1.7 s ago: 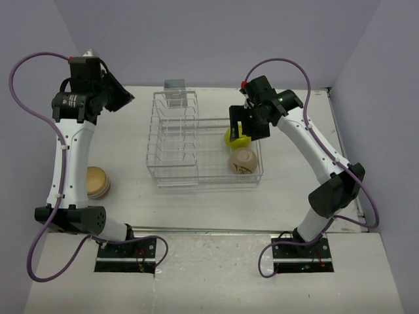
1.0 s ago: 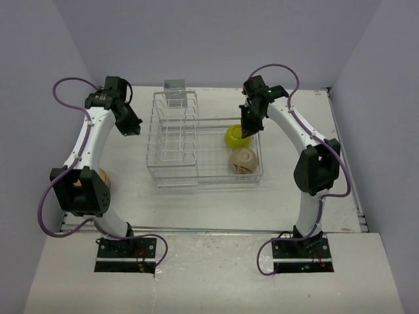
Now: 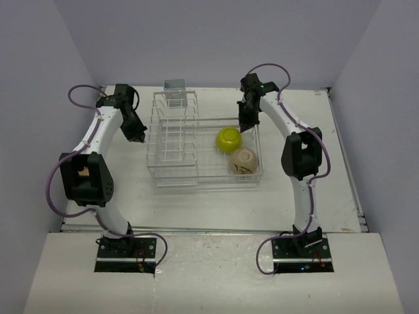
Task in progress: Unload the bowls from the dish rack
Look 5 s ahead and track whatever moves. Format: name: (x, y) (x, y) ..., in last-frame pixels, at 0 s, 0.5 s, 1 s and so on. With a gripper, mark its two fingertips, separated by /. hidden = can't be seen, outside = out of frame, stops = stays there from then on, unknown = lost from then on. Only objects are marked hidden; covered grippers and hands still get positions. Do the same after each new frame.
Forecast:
yellow-green bowl: (228, 139) (210, 147) (203, 150) (203, 150) (191, 147) (187, 146) (184, 147) (180, 150) stops
tan patterned bowl: (243, 162) (243, 162) (243, 162) (244, 162) (244, 161) (244, 161) (245, 159) (246, 158) (248, 157) stops
wire rack upper tier with cutlery holder: (174, 133) (174, 133) (174, 133) (174, 133) (174, 133) (174, 132) (175, 133) (177, 136) (179, 136) stops
robot's left gripper: (143, 141)/(143, 141) (148, 147)/(148, 147) (148, 147)/(148, 147) (152, 155)/(152, 155) (154, 156)/(154, 156) (153, 162)/(153, 162) (155, 165)/(155, 165) (157, 164)/(157, 164) (158, 161)/(158, 161) (161, 159)/(161, 159) (161, 154)/(161, 154)
robot's right gripper: (241, 131)/(242, 131) (218, 138)/(218, 138) (221, 136)/(221, 136) (216, 148)/(216, 148) (198, 150)/(198, 150) (205, 147)/(205, 147) (194, 141)/(194, 141) (190, 153)/(192, 153) (193, 141)/(201, 142) (201, 147)/(201, 147) (201, 143)/(201, 143)

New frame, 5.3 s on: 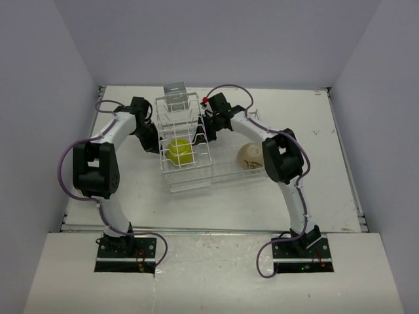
yellow-green bowl: (179, 152) (183, 165) (183, 166) stops
robot's left gripper: (164, 154)/(164, 154) (166, 152)/(166, 152) (164, 153)/(164, 153) (165, 157)/(165, 157) (166, 161)/(166, 161) stops
robot's right gripper: (192, 144)/(192, 144) (196, 147)/(196, 147) (200, 150)/(211, 153) (195, 159)/(208, 163) (188, 165)/(201, 168) (187, 164)/(200, 167) (185, 160)/(198, 163) (186, 162)/(197, 165) (186, 160)/(196, 163) (187, 165)/(196, 169) (185, 160)/(191, 165)

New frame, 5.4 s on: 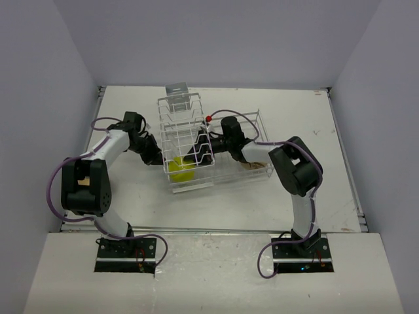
yellow-green bowl: (181, 169) (181, 170) (181, 169) (184, 165) (191, 157) (207, 137) (250, 107) (307, 116) (316, 153) (318, 161) (318, 161)
robot's right gripper: (184, 160)/(188, 164) (185, 163)/(186, 166) (184, 161)/(184, 162) (186, 159)/(186, 159) (199, 149)/(199, 149) (202, 135)/(203, 135) (249, 87)/(249, 87) (296, 122)/(296, 122) (308, 145)/(308, 146) (305, 154)/(312, 157) (300, 125)/(314, 130)

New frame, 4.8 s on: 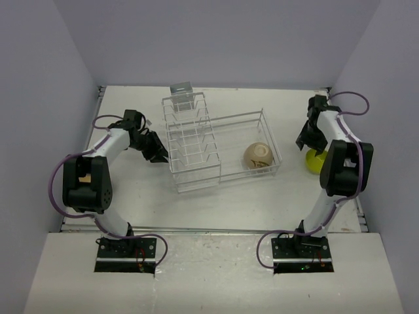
tan patterned bowl: (258, 156) (259, 156) (259, 156) (256, 157) (225, 156) (201, 158) (197, 160) stops
wire rack upper tier with cutlery holder: (191, 135) (192, 135) (192, 135) (192, 135) (192, 135) (192, 135) (196, 132) (207, 132) (204, 136) (202, 136) (199, 137)
robot's right gripper: (303, 150)/(316, 155) (277, 113)/(278, 113) (263, 145)/(263, 145) (256, 149)/(256, 149) (223, 145)/(223, 145) (196, 154)/(196, 154) (195, 151)/(197, 152) (208, 148)/(211, 149) (209, 153)/(210, 153) (207, 152)/(208, 153) (199, 152)/(200, 153)

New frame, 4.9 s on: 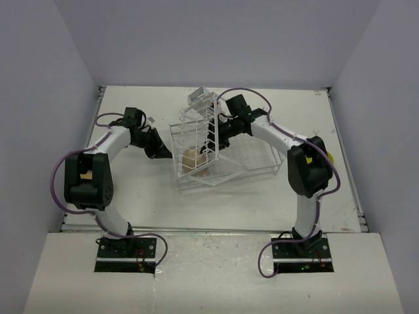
wire rack upper tier with cutlery holder: (200, 137) (195, 137) (198, 137) (201, 136) (205, 136) (214, 136) (221, 137) (218, 139) stops
robot's right gripper: (201, 152)/(202, 153) (197, 151)/(198, 152) (201, 148)/(201, 149) (205, 147)/(206, 148) (210, 149)/(211, 149) (218, 151)/(219, 151) (226, 153)/(227, 153) (222, 157)/(223, 157) (224, 159)/(224, 159) (219, 156)/(220, 156) (212, 157)/(214, 159)

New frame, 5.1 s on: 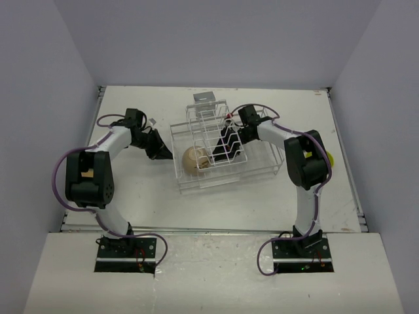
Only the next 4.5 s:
robot's right gripper: (212, 157)/(215, 160) (208, 155)/(216, 161) (207, 153)/(214, 160) (204, 154)/(212, 160) (201, 156)/(208, 162) (204, 156)/(212, 162) (209, 153)/(214, 158) (209, 159)/(210, 159) (207, 162)/(207, 162) (208, 166)/(209, 166)

